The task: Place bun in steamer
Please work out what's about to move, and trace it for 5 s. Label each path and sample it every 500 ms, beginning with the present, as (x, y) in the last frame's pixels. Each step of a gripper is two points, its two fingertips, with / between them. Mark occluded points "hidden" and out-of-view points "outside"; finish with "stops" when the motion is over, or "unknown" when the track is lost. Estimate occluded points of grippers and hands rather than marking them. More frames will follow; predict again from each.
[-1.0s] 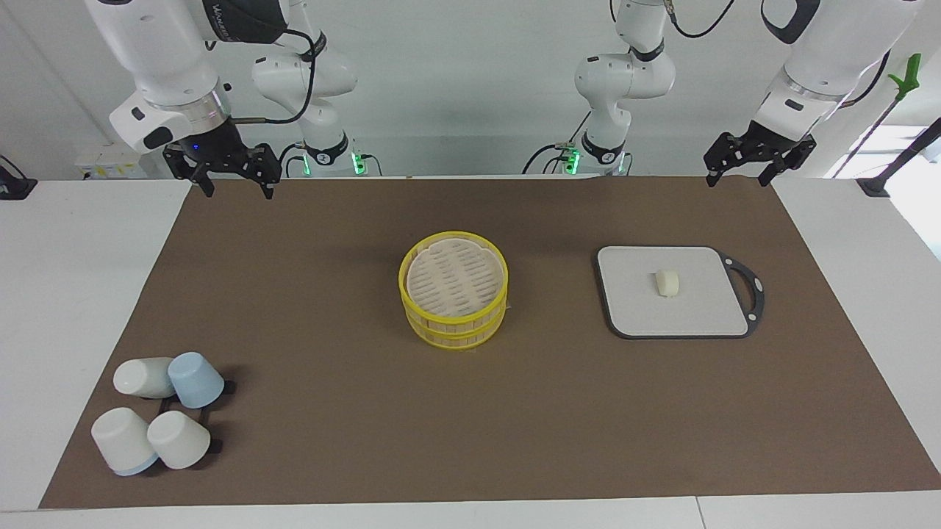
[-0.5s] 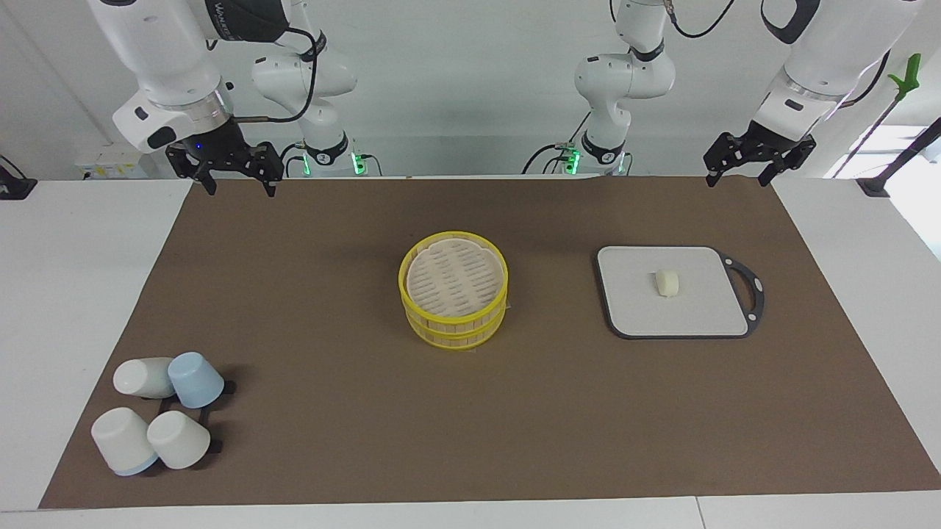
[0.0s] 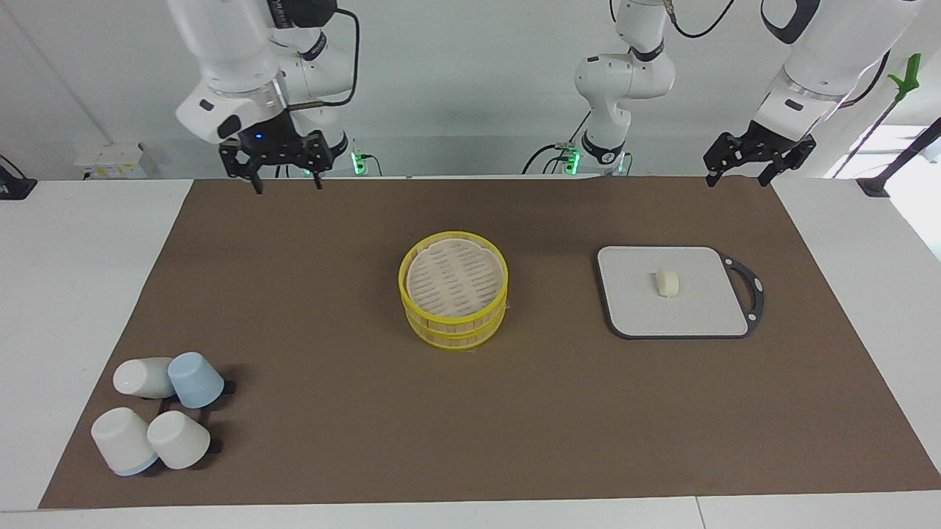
yellow-rimmed steamer lid: (454, 281) (454, 281) (454, 281) (454, 281) (454, 281) (453, 279) (387, 272) (270, 270) (234, 267) (237, 266) (250, 267)
small white bun: (668, 282) (668, 282) (668, 282) (668, 282) (668, 282) (666, 283) (670, 273) (531, 270) (460, 278) stops
robot's left gripper: (713, 183)/(762, 182) (710, 192)/(758, 190) (667, 249)/(707, 248) (649, 277)/(686, 277) (649, 283)/(681, 282) (654, 284)/(670, 284) (662, 273)/(678, 271) (518, 275)/(534, 271) (443, 281)/(458, 278) (434, 283)/(467, 276) (495, 279)/(533, 267)
robot's right gripper: (260, 190)/(315, 187) (448, 241)/(494, 238) (473, 260)/(515, 256) (482, 265)/(505, 262) (485, 267)/(508, 264) (500, 267)/(505, 266) (451, 265)/(455, 265) (322, 244)/(326, 243) (297, 246)/(301, 245) (299, 245)/(304, 244) (312, 247)/(317, 246)

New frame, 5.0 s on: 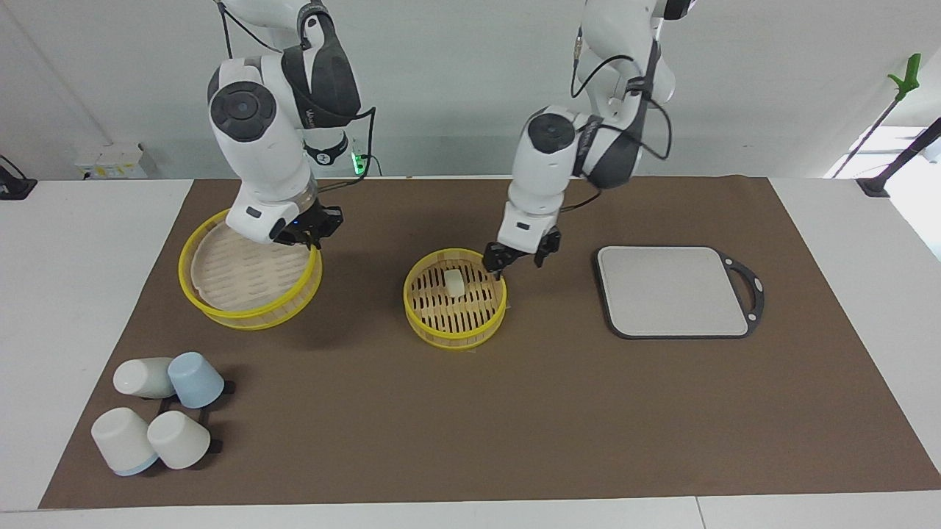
yellow-rimmed steamer lid: (250, 267) (422, 265) (434, 285) (449, 280) stops
robot's left gripper: (497, 279)/(535, 266) (656, 239)/(696, 229) (691, 208)/(737, 206) (696, 200)/(743, 201) (699, 191)/(747, 193) stops
robot's right gripper: (313, 247)/(318, 246) (478, 247)/(482, 246) (484, 272)/(488, 271) (500, 268)/(504, 267) (504, 274)/(508, 273) (504, 278)/(508, 278) (504, 281)/(508, 281) (505, 287)/(509, 286) (504, 296)/(519, 294) (488, 288)/(530, 282) (367, 220)/(416, 214)

